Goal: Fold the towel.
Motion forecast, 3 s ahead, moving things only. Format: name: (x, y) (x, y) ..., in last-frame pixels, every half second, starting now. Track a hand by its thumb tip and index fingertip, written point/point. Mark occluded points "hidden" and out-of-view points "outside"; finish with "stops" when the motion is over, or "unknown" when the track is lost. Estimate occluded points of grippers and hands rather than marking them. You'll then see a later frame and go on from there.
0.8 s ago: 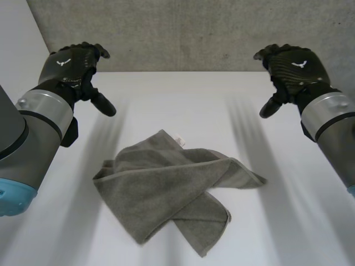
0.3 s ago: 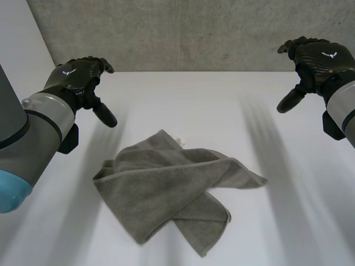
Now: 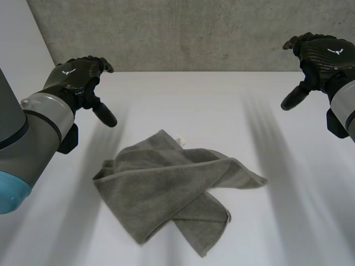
gray towel: (171, 188) (171, 188) (171, 188) (183, 134) (204, 43) (205, 69) (201, 125)
left robot hand: (114, 124)/(112, 71) (104, 176)/(115, 126) (104, 190)/(112, 163) outside outside outside (111, 151)/(112, 141)
right robot hand: (284, 108)/(285, 48) (236, 172)/(210, 128) (223, 176)/(207, 153) outside outside outside (265, 162)/(268, 150)

